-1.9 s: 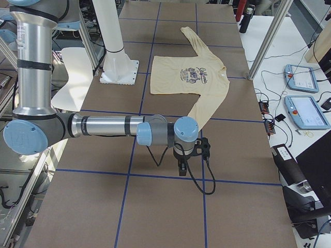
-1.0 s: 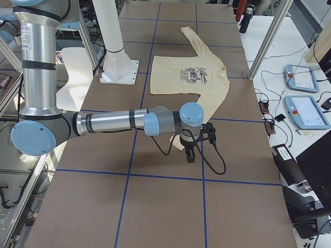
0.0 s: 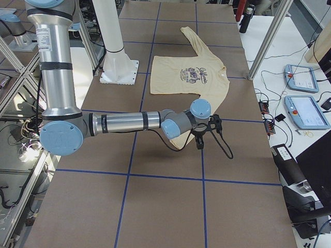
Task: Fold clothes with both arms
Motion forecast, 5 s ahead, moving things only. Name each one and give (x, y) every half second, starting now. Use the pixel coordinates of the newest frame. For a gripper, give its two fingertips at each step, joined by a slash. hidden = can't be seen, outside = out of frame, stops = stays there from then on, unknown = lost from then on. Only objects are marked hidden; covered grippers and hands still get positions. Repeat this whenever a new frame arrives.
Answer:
robot's right gripper: (195, 131)/(199, 146) (193, 128)/(197, 143) (192, 126)/(195, 141) (184, 132)/(186, 146) (180, 136)/(182, 149) (179, 138)/(181, 151) (179, 139)/(180, 151) (179, 140)/(180, 151) (179, 141)/(180, 151) (178, 142)/(180, 152) (179, 144)/(180, 149)

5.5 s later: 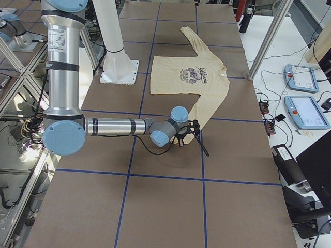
cream long-sleeved shirt: (194, 81) (194, 80) (194, 79) (194, 77) (194, 75) (194, 74) stops
robot's right gripper: (180, 141)/(180, 141) (187, 119)/(187, 119) (196, 93)/(196, 93) (204, 78)/(204, 78) (207, 67)/(207, 67) (209, 55)/(209, 55) (212, 46)/(212, 46) (211, 43)/(211, 43) (205, 48)/(205, 48) (204, 50)/(204, 50) (204, 45)/(204, 48)

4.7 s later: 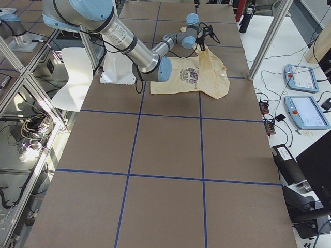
robot's left gripper: (198, 5)/(197, 8) (199, 5)/(197, 8) (199, 5)/(198, 8) (198, 12)/(198, 15) (191, 20)/(193, 23) (185, 23)/(187, 27) (185, 25)/(186, 29) (184, 27)/(185, 31) (184, 29)/(185, 31) stops
robot's right gripper: (204, 49)/(204, 49) (205, 42)/(205, 48) (206, 39)/(205, 49) (204, 46)/(203, 56) (197, 55)/(197, 65) (195, 60)/(195, 70) stops

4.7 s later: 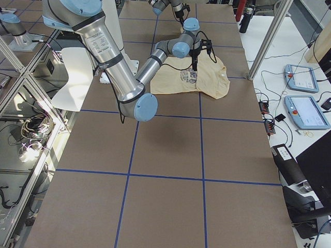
robot's left gripper: (184, 30)/(184, 30) (186, 31)/(186, 31) (198, 33)/(198, 33) (202, 33)/(202, 33) (190, 44)/(190, 44) (189, 49)/(189, 49) (197, 54)/(197, 54) (203, 58)/(203, 58) (194, 68)/(194, 68) (192, 72)/(192, 72) (185, 67)/(193, 63)
robot's right gripper: (196, 60)/(195, 70) (195, 61)/(195, 72) (192, 67)/(191, 78) (192, 71)/(190, 82) (192, 72)/(190, 83) stops

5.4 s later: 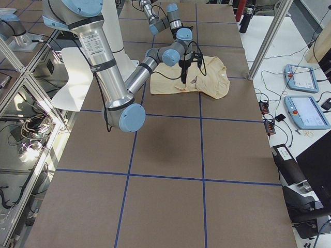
robot's left gripper: (180, 57)/(187, 54) (175, 47)/(180, 46) (172, 47)/(175, 45) (171, 47)/(175, 45) (171, 48)/(174, 45) (171, 48)/(174, 46) (171, 48)/(174, 46) (171, 49)/(174, 46) (169, 50)/(172, 48) (158, 54)/(162, 56) (154, 56)/(157, 59)
robot's right gripper: (186, 73)/(184, 83) (175, 72)/(173, 82) (163, 78)/(160, 89) (156, 82)/(154, 92) (154, 84)/(152, 94) (154, 85)/(152, 95) (154, 87)/(152, 95) (153, 91)/(153, 93) (153, 91)/(153, 91) stops

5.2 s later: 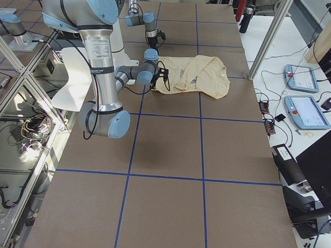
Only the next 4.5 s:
cream long-sleeved shirt: (191, 76) (191, 76) (191, 76) (191, 76) (191, 76) (191, 76) (190, 75) (184, 77) (184, 77) (188, 77)
robot's left gripper: (155, 55)/(157, 59) (156, 55)/(158, 59) (156, 55)/(158, 59) (156, 57)/(157, 60) (156, 58)/(156, 58) (156, 56)/(156, 56) (154, 54)/(154, 54) (145, 55)/(145, 55) (147, 50)/(147, 50) (168, 40)/(168, 40)
robot's right gripper: (154, 88)/(154, 89) (155, 88)/(155, 89) (155, 88)/(155, 89) (155, 88)/(155, 88) (155, 89)/(155, 89) (155, 89)/(155, 89) (149, 90)/(149, 90) (141, 89)/(141, 89) (152, 84)/(152, 84) (182, 79)/(182, 79)

